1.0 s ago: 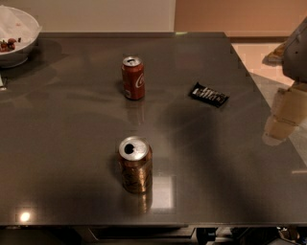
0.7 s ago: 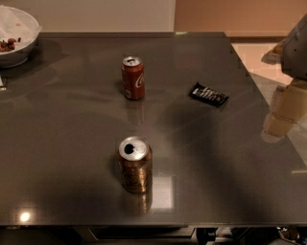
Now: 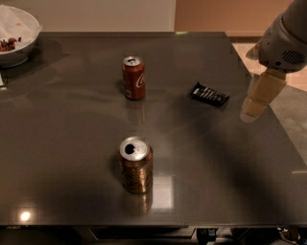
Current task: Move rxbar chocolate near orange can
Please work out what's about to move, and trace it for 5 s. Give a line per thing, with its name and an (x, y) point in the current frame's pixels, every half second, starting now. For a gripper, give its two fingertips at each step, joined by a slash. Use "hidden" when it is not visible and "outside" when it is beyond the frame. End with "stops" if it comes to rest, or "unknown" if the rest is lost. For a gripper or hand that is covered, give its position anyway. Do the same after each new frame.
black chocolate rxbar: (209, 95) (209, 95) (209, 95) (209, 95) (209, 95) (209, 95) (210, 94) (203, 100) (197, 108) (190, 121) (183, 136)
robot gripper: (247, 118)/(248, 56) (231, 111)/(237, 59) (219, 108)/(228, 65) (213, 109)/(223, 70) (210, 109)/(219, 76) (210, 104)/(216, 84) (211, 100)/(213, 89) (206, 106)/(206, 93) (202, 113)/(200, 99) (195, 127)/(191, 110) (189, 143)/(183, 125)

